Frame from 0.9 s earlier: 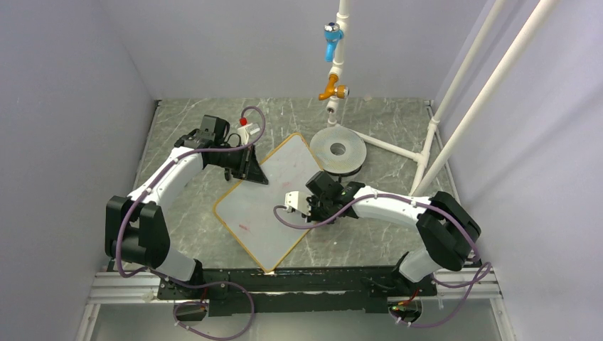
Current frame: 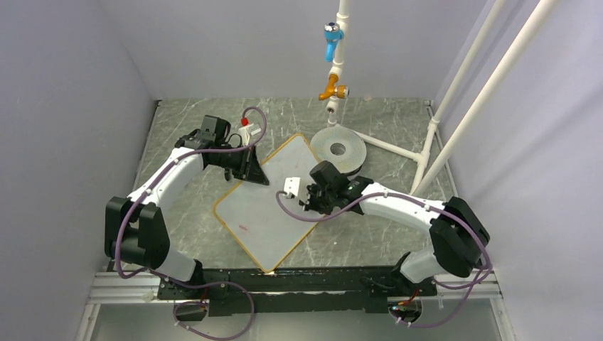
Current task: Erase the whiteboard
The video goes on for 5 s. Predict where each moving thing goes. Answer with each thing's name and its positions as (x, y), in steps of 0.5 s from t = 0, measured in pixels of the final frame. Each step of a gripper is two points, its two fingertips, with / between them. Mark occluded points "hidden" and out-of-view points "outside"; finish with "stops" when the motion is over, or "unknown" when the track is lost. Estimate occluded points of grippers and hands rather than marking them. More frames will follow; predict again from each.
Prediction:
yellow-framed whiteboard: (280, 201) (280, 201) (276, 196) (272, 189) (271, 195) (273, 213) (273, 217) (272, 208) (265, 177) (221, 130) (207, 128)
robot's left gripper: (269, 182)/(269, 182) (270, 183)/(270, 183) (269, 178)/(269, 178) (260, 168)/(260, 169) (263, 177)/(263, 177) (267, 199)/(267, 199) (267, 203)/(267, 203) (268, 191)/(270, 198) (204, 140)/(233, 165) (184, 168)/(216, 185) (181, 175)/(213, 188)
robot's right gripper: (312, 207)/(312, 206) (302, 202)/(302, 201) (333, 176)/(333, 175) (349, 226)/(350, 215) (342, 208)/(342, 178) (328, 165)/(328, 132) (312, 188)/(310, 178) (307, 189)/(307, 188) (297, 163)/(297, 163) (262, 121)/(262, 120) (246, 125)/(246, 125)

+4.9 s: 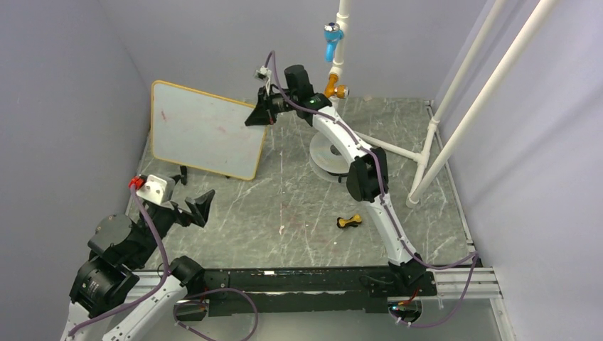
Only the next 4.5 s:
yellow-framed whiteboard: (208, 130) (198, 117) (206, 119) (210, 126) (210, 132) (208, 139) (214, 139) stops
robot's left gripper: (182, 175)/(214, 188) (183, 174)/(215, 187) (183, 174)/(215, 187) (183, 174)/(215, 187) (183, 174)/(215, 187) (184, 174)/(216, 187) (184, 174)/(216, 187) (186, 175)/(217, 189) (193, 174)/(223, 188) (198, 177)/(227, 187)
robot's right gripper: (246, 123)/(246, 122) (244, 112)/(244, 112) (249, 113)/(249, 113) (251, 120)/(251, 119) (249, 124)/(249, 121) (247, 125)/(247, 124) (247, 136)/(249, 120) (254, 128)/(260, 111) (273, 157)/(280, 136) (344, 172)/(362, 144)

